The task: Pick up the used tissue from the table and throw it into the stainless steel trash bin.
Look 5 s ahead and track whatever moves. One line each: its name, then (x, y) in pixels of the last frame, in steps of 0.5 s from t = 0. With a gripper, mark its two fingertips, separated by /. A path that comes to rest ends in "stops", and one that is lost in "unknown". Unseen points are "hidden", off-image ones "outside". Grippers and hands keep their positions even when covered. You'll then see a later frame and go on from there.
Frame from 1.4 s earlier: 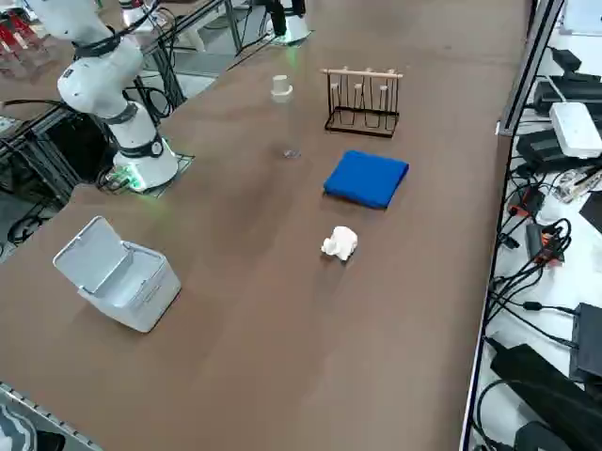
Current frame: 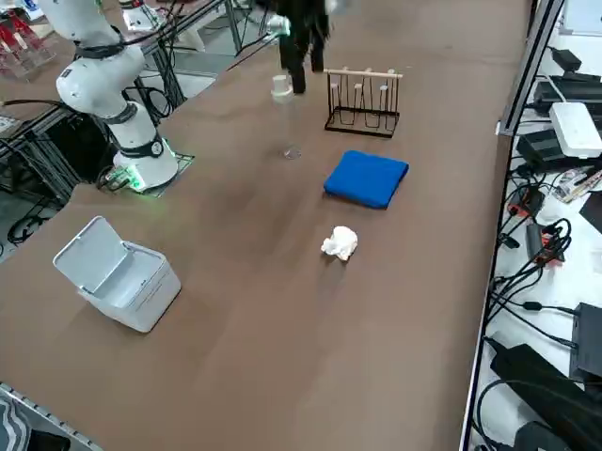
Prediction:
crumpled white tissue: (340, 243) (340, 243) (340, 243) (340, 243) (340, 244) (340, 247) (339, 246) (301, 236) (242, 239) (174, 257) (122, 271)
gripper: (298, 92)/(318, 71) (327, 160)/(338, 135) (344, 210)/(345, 183) (353, 237)/(348, 211) (348, 249)/(340, 224) (343, 259)/(334, 235) (340, 254)/(336, 242) (314, 230)/(313, 225) (234, 233)/(234, 226) (144, 252)/(145, 243) (107, 265)/(111, 253)

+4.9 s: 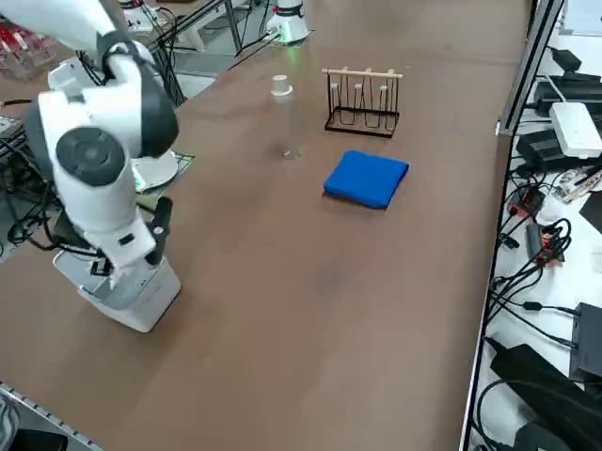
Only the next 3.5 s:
crumpled white tissue: (122, 271) hidden hidden hidden (137, 279) stops
gripper: (110, 262)/(113, 252) (109, 268)/(114, 249) (111, 278)/(121, 238) (158, 260)/(163, 220) (239, 203)/(235, 166) (295, 129)/(294, 99) (302, 77)/(308, 52) (288, 46)/(302, 25)

